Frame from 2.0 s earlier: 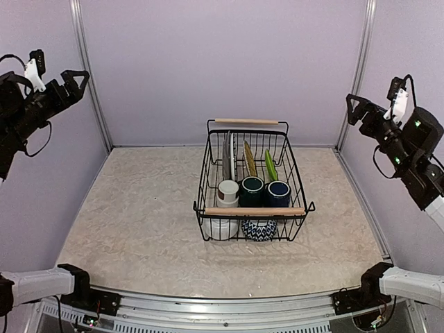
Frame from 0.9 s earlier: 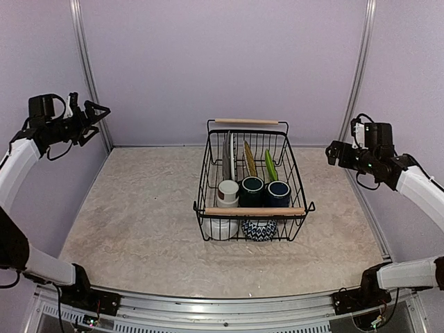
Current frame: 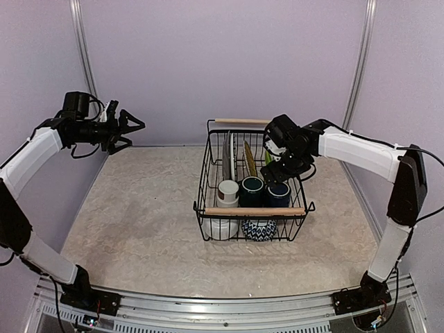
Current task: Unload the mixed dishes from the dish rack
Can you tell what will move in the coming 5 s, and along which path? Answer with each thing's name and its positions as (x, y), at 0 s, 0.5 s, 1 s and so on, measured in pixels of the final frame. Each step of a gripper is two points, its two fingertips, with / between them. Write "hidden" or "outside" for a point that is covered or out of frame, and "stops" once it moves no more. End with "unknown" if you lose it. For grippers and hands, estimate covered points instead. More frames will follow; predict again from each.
dark blue mug: (277, 196) (277, 196) (277, 196) (278, 194) (279, 193) (277, 188) (268, 172) (249, 149) (207, 143) (190, 147) (187, 148)
robot's left gripper: (132, 143)/(144, 126) (133, 144)/(145, 127) (134, 145)/(146, 128) (135, 146)/(148, 129) (136, 147)/(149, 131) (139, 150)/(152, 134) (144, 152)/(157, 136) (164, 151)/(169, 133) (181, 152)/(179, 135) (182, 150)/(180, 141) (181, 145)/(180, 143)
robot's right gripper: (268, 184)/(292, 171) (265, 193)/(288, 179) (264, 195)/(287, 182) (265, 199)/(285, 187) (266, 193)/(287, 182) (266, 181)/(289, 172) (265, 162)/(288, 162) (251, 139)/(266, 146) (208, 134)/(218, 141) (192, 138)/(199, 145) (189, 136)/(193, 144)

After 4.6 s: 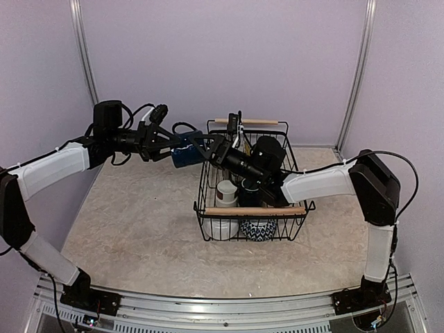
dark blue mug: (188, 148) (187, 148) (185, 149) (160, 157) (123, 170) (100, 181) (98, 187) stops
robot's left gripper: (182, 148)/(180, 142) (180, 143)/(180, 143) (181, 147)/(181, 146) (167, 143)/(168, 142) (134, 161)/(135, 161) (106, 176)/(107, 176) (107, 184)/(108, 184) (105, 184)/(111, 182) (104, 174)/(115, 169) (120, 152)/(139, 144) (123, 144)/(141, 134)
robot's right gripper: (191, 138)/(197, 145) (189, 136)/(193, 143) (193, 140)/(199, 148) (205, 135)/(218, 142) (224, 139)/(249, 140) (246, 144)/(276, 142) (253, 146)/(283, 144) (255, 149)/(285, 145) (253, 156)/(282, 150) (245, 182)/(272, 172) (242, 190)/(266, 181)

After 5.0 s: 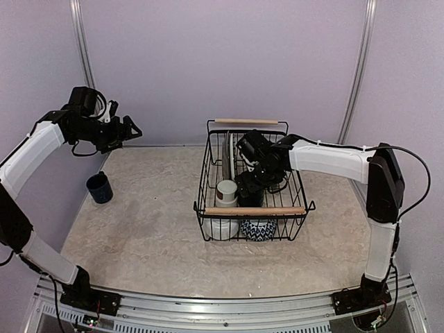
dark green mug: (251, 192) (251, 192) (250, 192) (253, 192) (254, 187) (247, 173) (231, 156) (202, 144) (191, 142) (187, 146) (185, 146)
robot's left gripper: (123, 144)/(141, 134) (124, 146)/(143, 135) (127, 147)/(145, 137) (128, 149)/(147, 139) (131, 150)/(149, 140) (151, 153)/(165, 141) (176, 154)/(179, 139) (184, 155)/(183, 143) (183, 150)/(182, 142) (182, 146)/(182, 144) (181, 145)/(181, 145)
robot's right gripper: (242, 190)/(266, 181) (240, 190)/(263, 181) (239, 190)/(262, 182) (242, 190)/(263, 183) (247, 182)/(268, 177) (244, 162)/(266, 163) (236, 140)/(250, 149) (209, 134)/(215, 145) (198, 133)/(201, 146) (197, 135)/(198, 148) (197, 136)/(198, 149)

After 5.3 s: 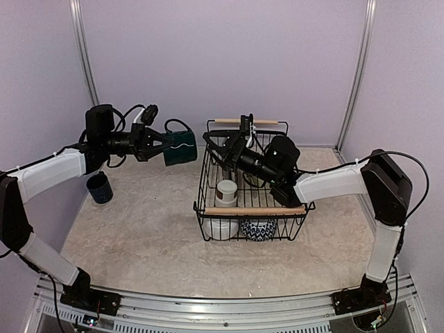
dark green mug: (180, 146) (152, 153) (133, 185) (123, 187) stops
white cup with brown band: (226, 194) (226, 194) (226, 194) (226, 194) (226, 194) (226, 194) (226, 194) (226, 194) (226, 194) (226, 194) (237, 194)
robot's left gripper: (174, 144)/(173, 143) (156, 147)/(157, 146) (140, 184)/(142, 183) (132, 185)/(133, 185) (130, 186)/(132, 185) (128, 184)/(134, 182) (130, 166)/(145, 162) (121, 143)/(141, 134) (120, 139)/(140, 129) (122, 141)/(142, 131) (123, 143)/(143, 132)
robot's right gripper: (206, 135)/(209, 148) (218, 134)/(232, 143) (227, 141)/(248, 148) (231, 140)/(253, 146) (232, 142)/(255, 148) (235, 145)/(258, 150) (242, 158)/(269, 159) (228, 173)/(254, 170) (216, 188)/(242, 183) (218, 191)/(237, 186) (226, 191)/(244, 186)

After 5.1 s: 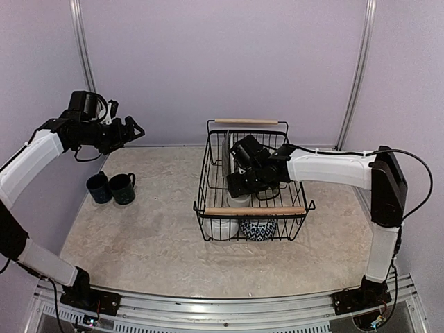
white cup with brown band: (239, 194) (244, 174) (222, 140) (210, 142) (197, 144) (185, 144) (174, 141) (157, 148) (148, 188) (144, 191) (145, 190)
robot's left gripper: (124, 143)/(143, 133) (135, 144)/(152, 133) (177, 151)/(176, 139) (183, 150)/(179, 140) (183, 147)/(180, 142) (179, 143)/(179, 142) (170, 139)/(170, 138) (158, 146)/(158, 145) (153, 187)/(153, 187) (151, 191)/(151, 191) (150, 190)/(154, 190)
robot's right gripper: (230, 189)/(248, 185) (242, 165)/(261, 164) (227, 133)/(238, 136) (206, 136)/(213, 140) (199, 140)/(204, 146) (197, 139)/(202, 144) (205, 145)/(216, 153) (220, 139)/(239, 144) (223, 145)/(245, 149) stops

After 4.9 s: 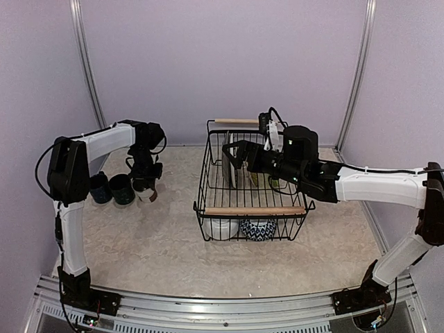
blue and white patterned bowl: (259, 228) (259, 228) (259, 228) (259, 228) (259, 228) (259, 228) (259, 228) (259, 226) (259, 225) (257, 215) (254, 201)
robot's left gripper: (150, 190)/(154, 190) (149, 189)/(158, 189) (143, 172)/(158, 170) (145, 157)/(164, 152) (148, 156)/(167, 150) (149, 154)/(168, 148) (154, 115)/(171, 102) (155, 133)/(174, 123) (154, 133)/(173, 124) (154, 133)/(173, 124) (158, 135)/(176, 126)
robot's right gripper: (224, 148)/(246, 152) (226, 154)/(249, 156) (233, 165)/(261, 161) (240, 204)/(266, 194) (241, 212)/(267, 200) (244, 220)/(269, 208) (246, 217)/(266, 207) (253, 219)/(267, 212) (254, 217)/(266, 211) (253, 204)/(266, 200) (252, 196)/(265, 192)

